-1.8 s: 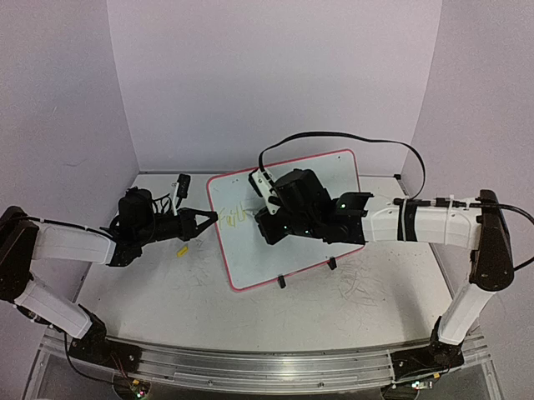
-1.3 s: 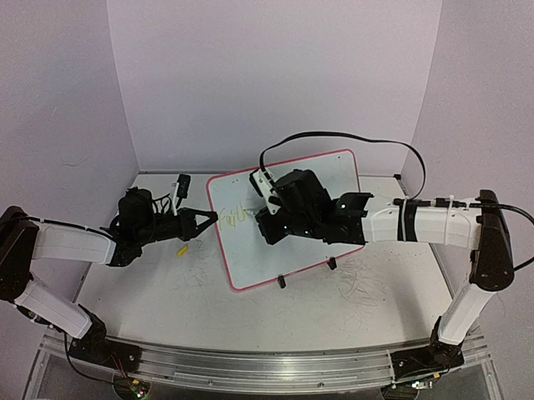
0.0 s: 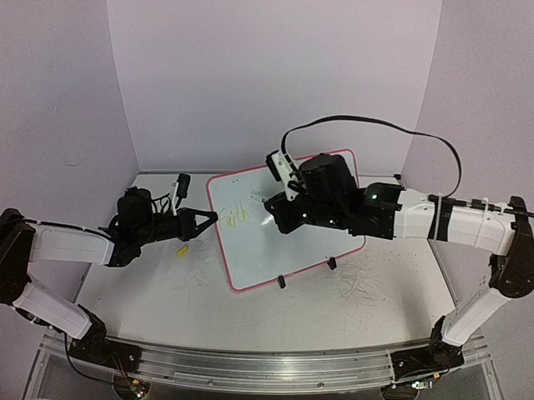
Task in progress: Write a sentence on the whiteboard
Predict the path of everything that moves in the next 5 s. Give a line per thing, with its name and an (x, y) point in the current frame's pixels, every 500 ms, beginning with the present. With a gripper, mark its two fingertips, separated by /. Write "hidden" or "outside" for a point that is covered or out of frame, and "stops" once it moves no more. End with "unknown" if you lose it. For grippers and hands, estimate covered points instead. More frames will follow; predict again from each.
left gripper: (217, 214)/(217, 219) (215, 206)/(215, 211) (222, 201)/(222, 206) stops

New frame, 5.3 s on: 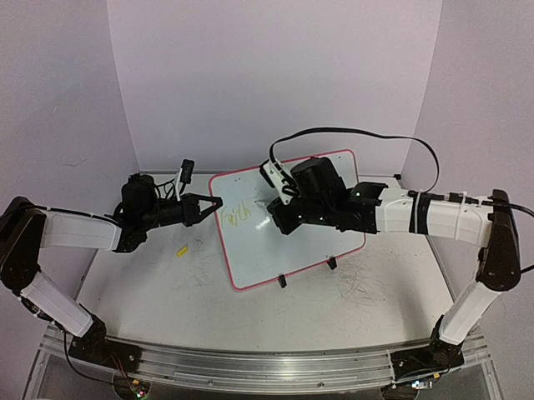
white marker with yellow tip: (268, 207) (270, 209) (269, 211) (269, 214) (269, 217) (269, 219) (270, 216) (271, 213) (271, 216) (272, 217) (273, 212)
right gripper: (266, 208)/(270, 204) (268, 211)/(272, 207) (267, 212)/(271, 208) (267, 215)/(270, 211) (267, 219)/(270, 215) (267, 221)/(270, 217) (268, 218)/(271, 214) (269, 215)/(272, 211) (270, 218)/(273, 214) (270, 219)/(274, 215) (270, 214)/(274, 210)

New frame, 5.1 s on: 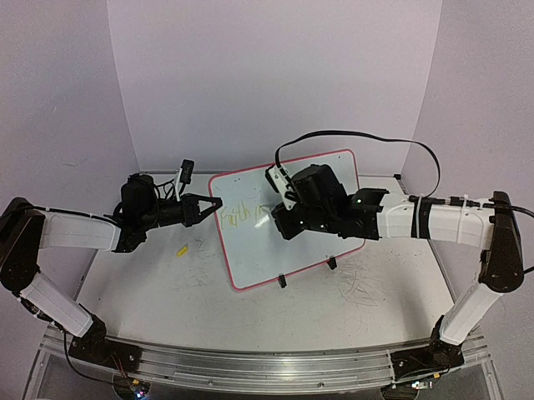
white marker with yellow tip: (273, 211) (274, 211) (275, 214) (276, 217) (279, 212) (282, 206) (283, 203) (282, 204) (280, 208) (280, 219) (282, 209)
right gripper: (270, 212)/(274, 208) (272, 213)/(275, 209) (273, 216)/(276, 212) (274, 219)/(277, 215) (277, 213)/(280, 209) (280, 208)/(283, 204) (281, 205)/(284, 201) (279, 206)/(282, 201) (278, 210)/(281, 206) (278, 221)/(281, 217) (280, 211)/(283, 206)

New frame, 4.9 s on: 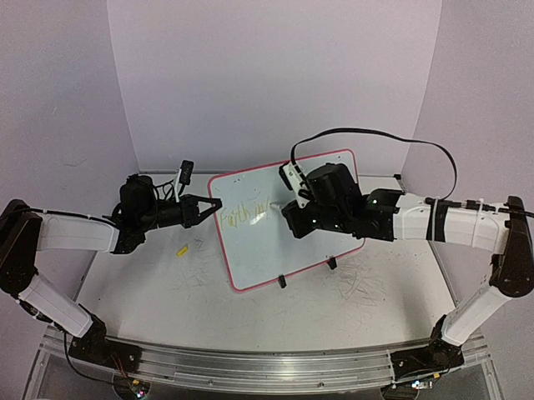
white marker with yellow tip: (283, 209) (279, 208) (282, 209) (284, 209) (284, 211) (284, 213) (285, 213) (286, 211) (287, 208) (302, 191) (293, 198)
right gripper: (280, 211)/(284, 207) (277, 210)/(280, 205) (280, 210)/(284, 206) (282, 210)/(285, 206) (281, 213)/(285, 209) (282, 216)/(285, 212) (283, 216)/(286, 212) (284, 212)/(287, 208) (285, 210)/(288, 205) (300, 193)/(303, 189) (291, 200)/(295, 196)

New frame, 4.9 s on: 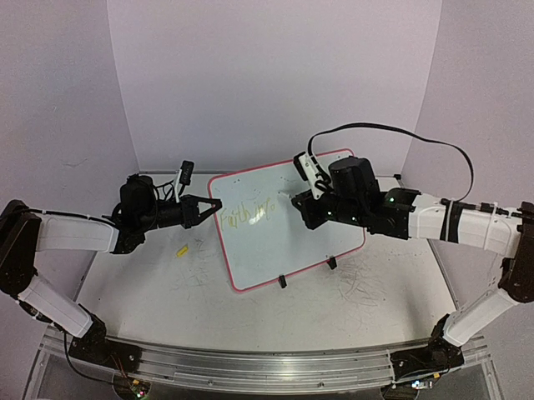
white marker with yellow tip: (293, 198) (294, 199) (292, 204) (290, 207) (289, 208) (289, 217) (290, 212) (290, 208) (292, 211) (291, 206) (294, 206)
right gripper: (291, 200)/(295, 196) (292, 200)/(295, 196) (290, 206)/(294, 202) (288, 208)/(291, 204) (287, 209)/(290, 205) (288, 218)/(291, 214) (288, 214)/(292, 209) (289, 209)/(292, 205) (290, 213)/(293, 208) (290, 208)/(293, 203) (291, 208)/(295, 204)

